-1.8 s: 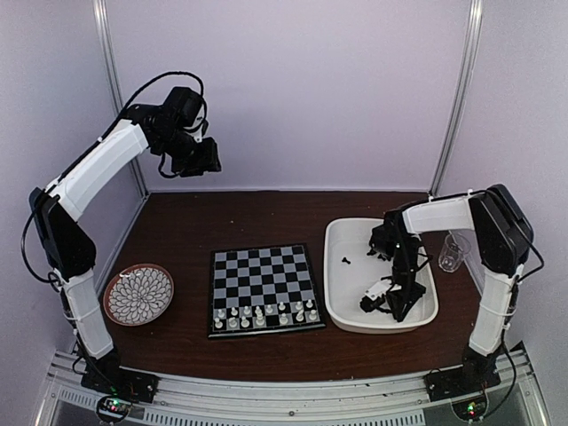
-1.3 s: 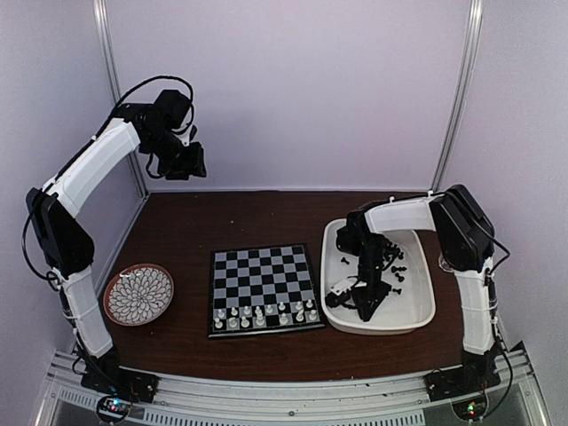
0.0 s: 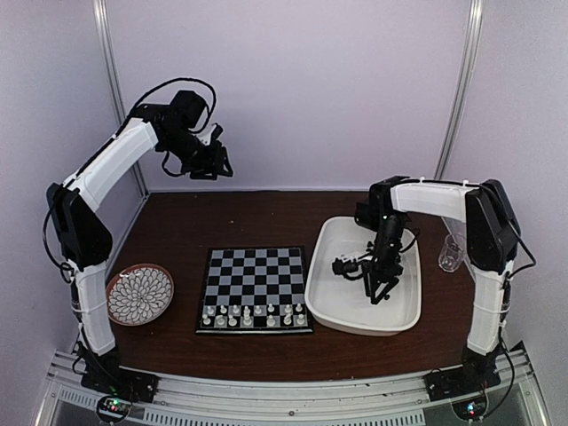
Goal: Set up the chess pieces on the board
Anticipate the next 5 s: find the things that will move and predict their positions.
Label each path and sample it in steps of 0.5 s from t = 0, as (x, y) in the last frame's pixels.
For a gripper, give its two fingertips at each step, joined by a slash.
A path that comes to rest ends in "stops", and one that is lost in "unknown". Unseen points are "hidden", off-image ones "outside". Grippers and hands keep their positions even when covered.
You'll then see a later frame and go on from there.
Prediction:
white chess piece: hidden hidden hidden (361, 314) (356, 284) (357, 256) (360, 252) hidden hidden hidden hidden
robot's left gripper: (217, 178)/(232, 175) (208, 183)/(222, 181) (192, 177)/(205, 174) (192, 177)/(204, 173) (199, 175)/(211, 171) (262, 205)/(275, 203) (298, 244)/(308, 240) (336, 262)/(346, 256) (346, 262)/(354, 255) (351, 263)/(355, 260) (358, 248)/(360, 246)
robot's right gripper: (376, 303)/(371, 296) (362, 326)/(358, 316) (364, 331)/(361, 319) (373, 323)/(373, 319) (367, 299)/(367, 296) (364, 268)/(364, 265) (371, 256)/(371, 252) (362, 269)/(362, 264) (357, 270)/(357, 265) (357, 269)/(356, 264) (390, 235)/(393, 223)

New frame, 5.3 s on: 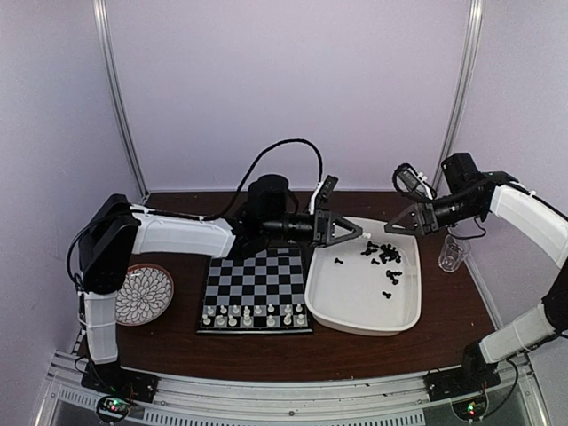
white chess piece: (365, 235) (368, 221) (368, 217) (366, 217) (365, 218) (362, 225) (319, 266) (278, 303) (265, 312) (264, 316) (264, 320)
robot's left gripper: (358, 233)/(360, 231) (362, 221)/(363, 219) (362, 216)/(363, 215) (362, 218)/(363, 217) (362, 217)/(363, 214) (333, 228)/(341, 224) (232, 225)/(251, 224) (168, 273)/(189, 272) (161, 277)/(182, 276) stops
robot's right gripper: (386, 228)/(387, 228) (379, 212)/(377, 216) (374, 214)/(372, 219) (369, 218)/(368, 222) (369, 217)/(368, 219) (374, 219)/(374, 219) (330, 268)/(330, 264) (276, 298)/(275, 294) (269, 312)/(268, 307) (266, 314)/(266, 309) (266, 320)/(265, 314)

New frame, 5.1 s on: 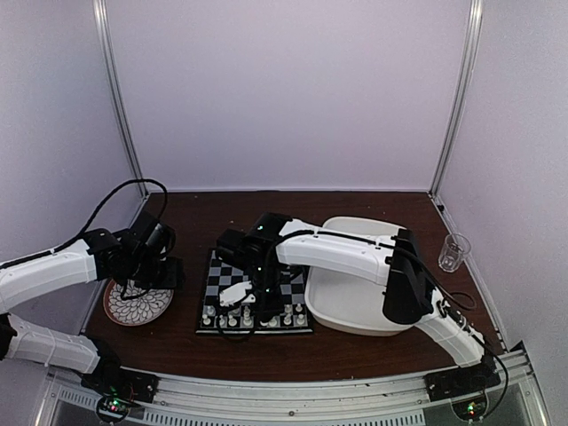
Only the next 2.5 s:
robot's left gripper: (163, 278)/(184, 277) (165, 280)/(186, 279) (168, 280)/(188, 280) (169, 281)/(189, 281) (169, 278)/(191, 279) (165, 245)/(198, 253)
robot's right gripper: (266, 321)/(265, 315) (264, 319)/(263, 313) (263, 321)/(262, 315) (262, 323)/(261, 314) (262, 322)/(259, 302) (333, 220)/(346, 185)

